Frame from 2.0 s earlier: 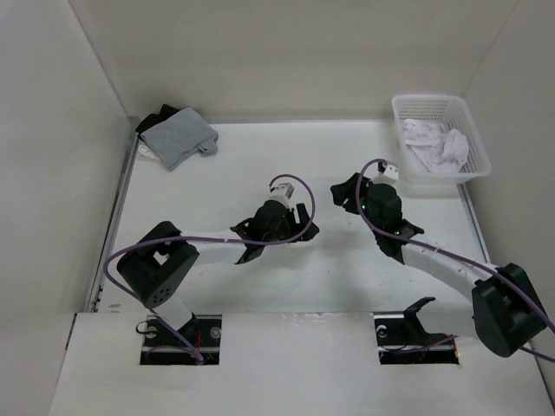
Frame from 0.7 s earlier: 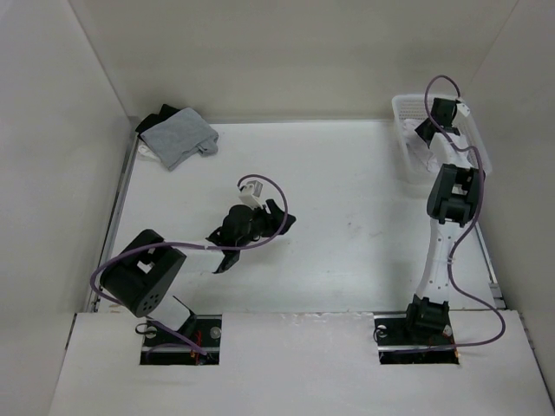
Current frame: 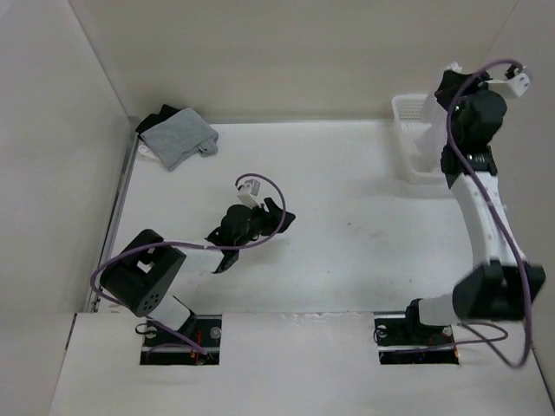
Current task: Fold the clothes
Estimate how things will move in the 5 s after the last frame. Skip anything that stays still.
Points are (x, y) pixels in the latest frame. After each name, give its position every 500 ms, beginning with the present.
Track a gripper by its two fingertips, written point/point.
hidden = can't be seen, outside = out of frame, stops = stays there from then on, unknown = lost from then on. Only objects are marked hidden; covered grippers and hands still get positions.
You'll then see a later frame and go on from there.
white tank top: (437, 127) (390, 174) (325, 238) (296, 220) (296, 220) (296, 220) (291, 221) (281, 220) (279, 217) stops
robot's left gripper: (281, 215)/(293, 214) (253, 191)/(265, 189) (239, 208)/(251, 204) (248, 235)/(257, 234) (264, 279)/(276, 280) (272, 284)/(285, 286) (270, 274)/(273, 274) (223, 242)/(225, 241) (229, 239)/(231, 238) (232, 231)/(234, 230) (211, 234)/(213, 233)
robot's right gripper: (448, 71)/(448, 71) (457, 89)/(457, 89) (285, 123)/(285, 123) (316, 105)/(318, 105) (324, 208)/(324, 208) (340, 227)/(344, 228) (335, 256)/(343, 258) (323, 267)/(335, 269) (301, 259)/(301, 259) (301, 242)/(313, 242) (322, 271)/(330, 272)

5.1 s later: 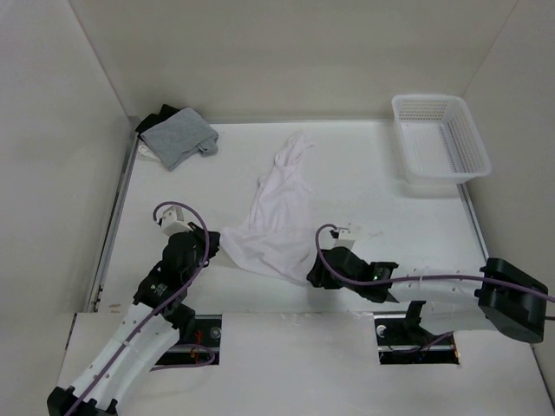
white tank top: (276, 218) (272, 220) (268, 222) (269, 220) (273, 215) (277, 210) (279, 205) (279, 200) (274, 193) (274, 187) (276, 122)
robot's left gripper: (215, 234)/(217, 233) (216, 227)/(219, 226) (209, 214)/(211, 213) (209, 221)/(211, 220) (226, 240)/(229, 239) (228, 238)/(230, 237) (228, 237)/(230, 236) (220, 212)/(222, 211) (118, 130)/(119, 129) (179, 97)/(182, 95) (176, 75)/(178, 73)
robot's right gripper: (307, 277)/(317, 277) (300, 283)/(300, 283) (306, 266)/(317, 270) (287, 249)/(287, 249) (314, 219)/(324, 222) (323, 258)/(331, 260) (319, 260)/(321, 260) (334, 233)/(334, 233) (428, 124)/(428, 124) (356, 89)/(356, 89) (364, 39)/(364, 39)

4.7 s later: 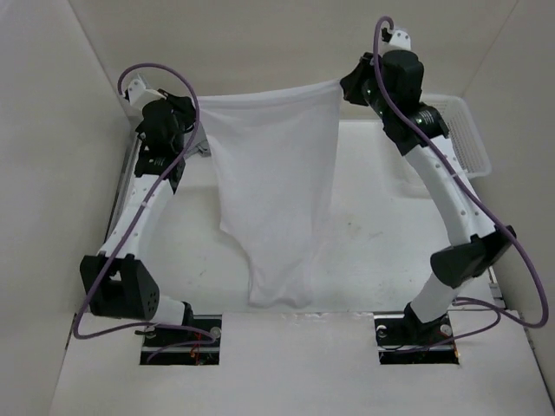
white tank top: (274, 185) (277, 93) (272, 198) (269, 215) (270, 197) (271, 186) (271, 186) (271, 186) (271, 186) (275, 202) (271, 251)
robot's left gripper: (186, 99)/(188, 97) (171, 81)/(173, 79) (199, 219)/(202, 218) (205, 227)/(207, 226) (210, 144)/(213, 140) (216, 195)/(223, 188) (210, 223)/(217, 215) (213, 219)/(215, 216) (213, 218)/(215, 216) (203, 185)/(205, 183) (189, 199)/(190, 198)
robot's right gripper: (345, 78)/(345, 78) (373, 65)/(373, 65) (326, 253)/(326, 253) (324, 255)/(324, 255) (321, 143)/(321, 143) (323, 189)/(323, 189) (321, 218)/(329, 221) (321, 222)/(326, 225) (321, 222)/(321, 222) (339, 208)/(339, 208) (358, 219)/(358, 219)

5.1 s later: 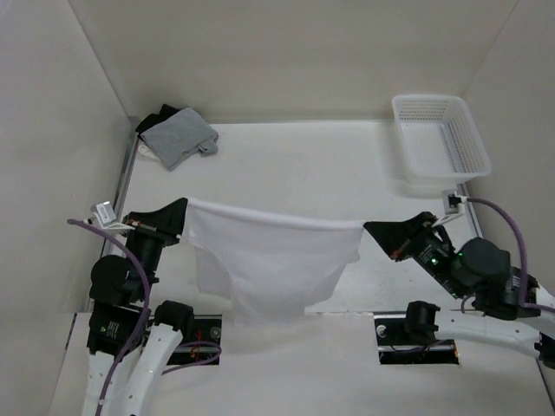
white tank top: (271, 258) (277, 233) (279, 218) (279, 220) (279, 223) (283, 224) (294, 226) (305, 227) (299, 225) stops
robot's left gripper: (183, 198)/(184, 197) (222, 204)/(224, 202) (222, 175)/(224, 174) (208, 199)/(209, 198) (202, 227)/(206, 221) (230, 219)/(236, 215) (249, 223)/(255, 220) (252, 222)/(259, 219) (243, 215)/(249, 212) (262, 224)/(270, 221) (225, 231)/(240, 224)
robot's right gripper: (365, 221)/(365, 221) (344, 200)/(344, 200) (341, 181)/(341, 181) (335, 224)/(335, 224) (334, 248)/(342, 251) (321, 233)/(325, 235) (344, 222)/(344, 222) (320, 208)/(320, 208) (262, 218)/(277, 216) (310, 229)/(310, 229) (356, 214)/(368, 220)

